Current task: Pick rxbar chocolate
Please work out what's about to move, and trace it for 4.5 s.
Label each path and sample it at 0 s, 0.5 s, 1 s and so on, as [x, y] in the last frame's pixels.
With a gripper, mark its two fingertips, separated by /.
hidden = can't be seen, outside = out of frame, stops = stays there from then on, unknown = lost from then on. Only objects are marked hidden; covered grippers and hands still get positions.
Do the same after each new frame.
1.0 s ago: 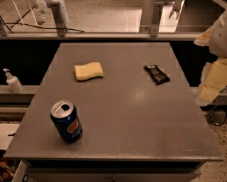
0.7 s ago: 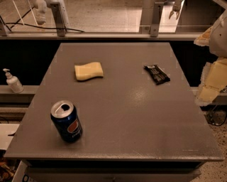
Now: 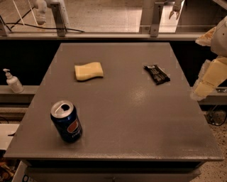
black rxbar chocolate bar: [157, 74] [157, 74] [157, 74] [157, 74] [157, 74] [157, 74] [157, 74] [154, 75] [149, 77] [150, 70]
robot gripper with yellow fingers: [194, 97]/[197, 41] [187, 92]/[194, 44] [181, 86]/[192, 47] [178, 86]/[190, 53] [172, 88]/[184, 60] [163, 89]/[173, 63] [156, 89]/[163, 66] [155, 84]/[159, 70] [155, 81]/[156, 72] [155, 74]/[156, 65]

